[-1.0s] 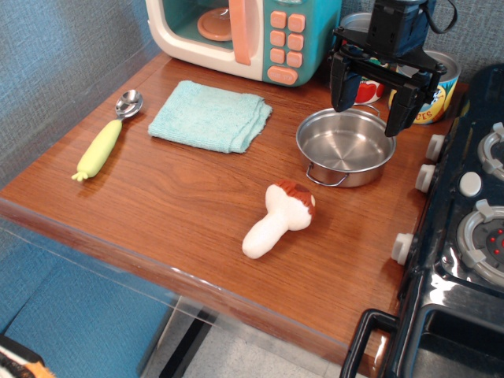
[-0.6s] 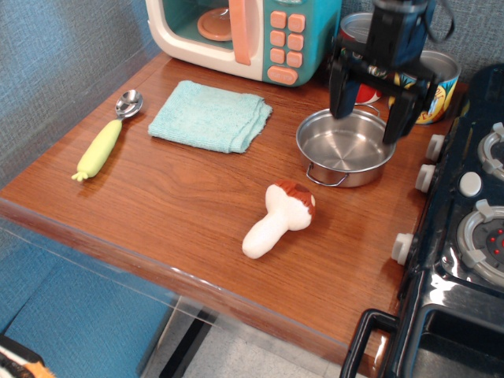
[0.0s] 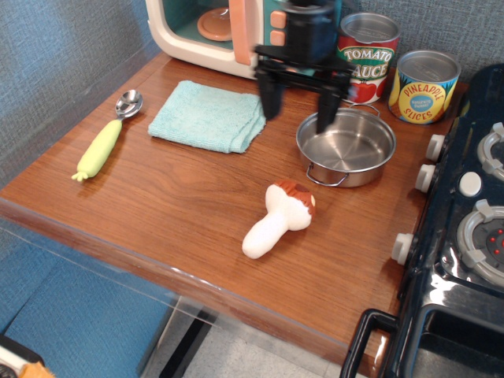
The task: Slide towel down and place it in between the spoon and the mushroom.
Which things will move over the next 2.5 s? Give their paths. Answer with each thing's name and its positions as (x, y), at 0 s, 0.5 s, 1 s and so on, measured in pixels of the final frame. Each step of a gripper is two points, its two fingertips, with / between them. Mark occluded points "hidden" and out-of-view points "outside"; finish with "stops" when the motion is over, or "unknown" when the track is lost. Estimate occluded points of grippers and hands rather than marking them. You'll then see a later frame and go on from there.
light blue folded towel: (210, 117) (210, 117) (210, 117) (206, 134) (202, 151) (198, 169)
black robot gripper: (270, 119)/(321, 132) (208, 84)/(254, 96) (183, 102)/(226, 115) (169, 131)/(214, 145) (155, 159)/(202, 175) (141, 188)/(191, 204)

